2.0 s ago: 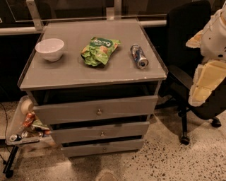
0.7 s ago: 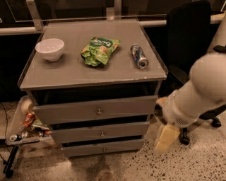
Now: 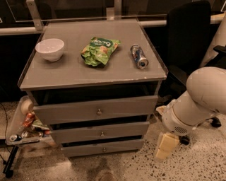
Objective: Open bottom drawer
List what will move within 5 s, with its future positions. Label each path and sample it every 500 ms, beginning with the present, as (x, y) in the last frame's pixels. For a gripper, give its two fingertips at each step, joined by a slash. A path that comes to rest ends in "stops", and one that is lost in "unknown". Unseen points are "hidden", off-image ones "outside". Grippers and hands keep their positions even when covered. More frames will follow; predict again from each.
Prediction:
robot gripper: (156, 109)/(159, 159) (143, 126)/(143, 170) (133, 138)/(129, 177) (130, 141)/(125, 178) (126, 145)/(121, 179) (125, 146)/(118, 177) (124, 146)/(117, 174) (123, 144)/(115, 170) (122, 141)/(113, 167) (121, 140)/(112, 164) (121, 140)/(112, 163)

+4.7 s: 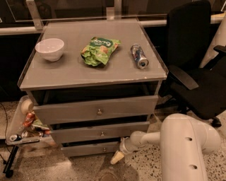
robot gripper: (121, 139)/(112, 163) (121, 140)/(112, 164) (121, 142)/(113, 166) (123, 144)/(114, 170) (125, 150)/(116, 176) (126, 154)/(117, 180) (124, 150)/(115, 177) (121, 145)/(113, 171) (119, 144)/(111, 169) (118, 143)/(109, 169) (118, 145)/(110, 172)

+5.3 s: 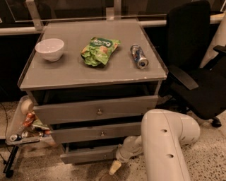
grey wooden drawer: (103, 151) (103, 152) (103, 154) (103, 155) (103, 156) (103, 157) (103, 157) (103, 158) (103, 158) stops
robot gripper: (119, 146)/(111, 174) (120, 148)/(111, 175) (121, 151)/(113, 177) (123, 154)/(115, 179) (124, 157)/(117, 180) (125, 159)/(118, 180) (124, 158)/(117, 180) (125, 159)/(118, 180) (125, 160)/(119, 180) (126, 162)/(119, 180) (126, 162)/(119, 180)

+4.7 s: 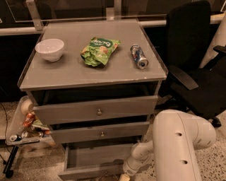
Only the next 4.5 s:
grey wooden drawer: (103, 159) (104, 160) (104, 161) (104, 161) (104, 162) (104, 162) (104, 163) (104, 164) (104, 166) (104, 167)
robot gripper: (126, 162)/(119, 180) (126, 162)/(120, 180) (126, 163)/(120, 180) (127, 164)/(121, 180) (127, 165)/(121, 180) (127, 166)/(122, 180) (128, 168)/(123, 180) (129, 169)/(123, 180) (131, 172)/(126, 180) (133, 176)/(128, 180)

